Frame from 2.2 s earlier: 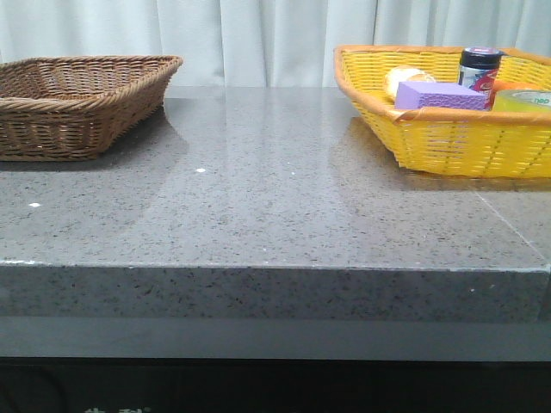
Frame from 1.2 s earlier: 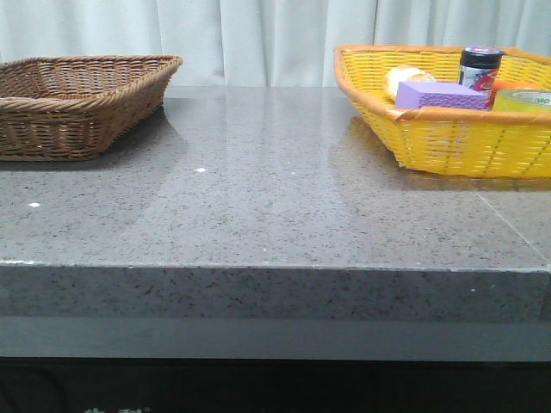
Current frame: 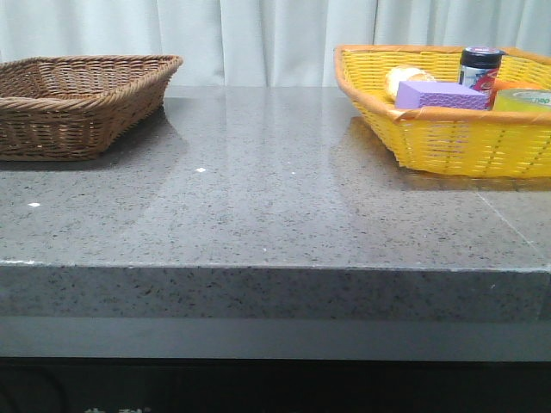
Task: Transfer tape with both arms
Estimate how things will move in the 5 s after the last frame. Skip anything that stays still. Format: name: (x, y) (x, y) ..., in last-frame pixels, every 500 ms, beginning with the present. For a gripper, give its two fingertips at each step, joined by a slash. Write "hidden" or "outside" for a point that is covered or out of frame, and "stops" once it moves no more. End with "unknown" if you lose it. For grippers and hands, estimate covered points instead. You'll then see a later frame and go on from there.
yellow tape roll: (529, 111) (529, 111) (529, 111) (529, 111) (529, 111) (528, 108) (527, 96) (525, 84) (466, 49) (374, 5) (318, 65)
robot's right gripper: outside outside outside outside outside outside outside outside outside outside (267, 91)/(284, 87)

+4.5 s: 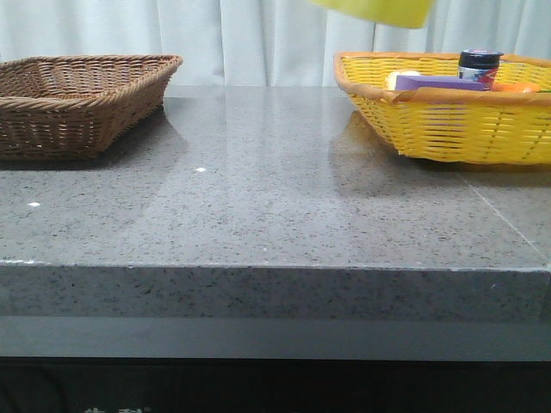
yellow tape roll: (375, 3) (320, 63) (265, 122) (221, 169) stops
robot's left gripper: outside outside outside outside outside outside outside outside outside (237, 126)/(280, 141) (246, 168)/(283, 182)
robot's right gripper: outside (268, 87)/(286, 83) (254, 143)/(272, 136) (232, 56)/(272, 49) outside outside outside stops

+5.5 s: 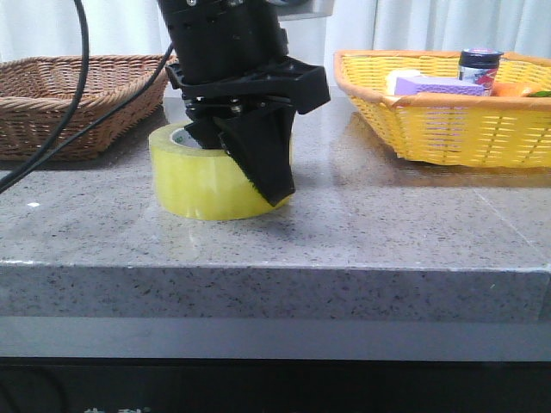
yellow tape roll: (221, 169) (230, 110) (176, 33) (117, 27) (84, 58) (50, 89) (44, 95) stops
robot's left gripper: (248, 177)/(260, 183) (257, 133)/(269, 137) (214, 6)/(226, 7) (64, 12)/(76, 15) (46, 90)/(59, 92) (40, 84)/(79, 90) outside outside outside stops

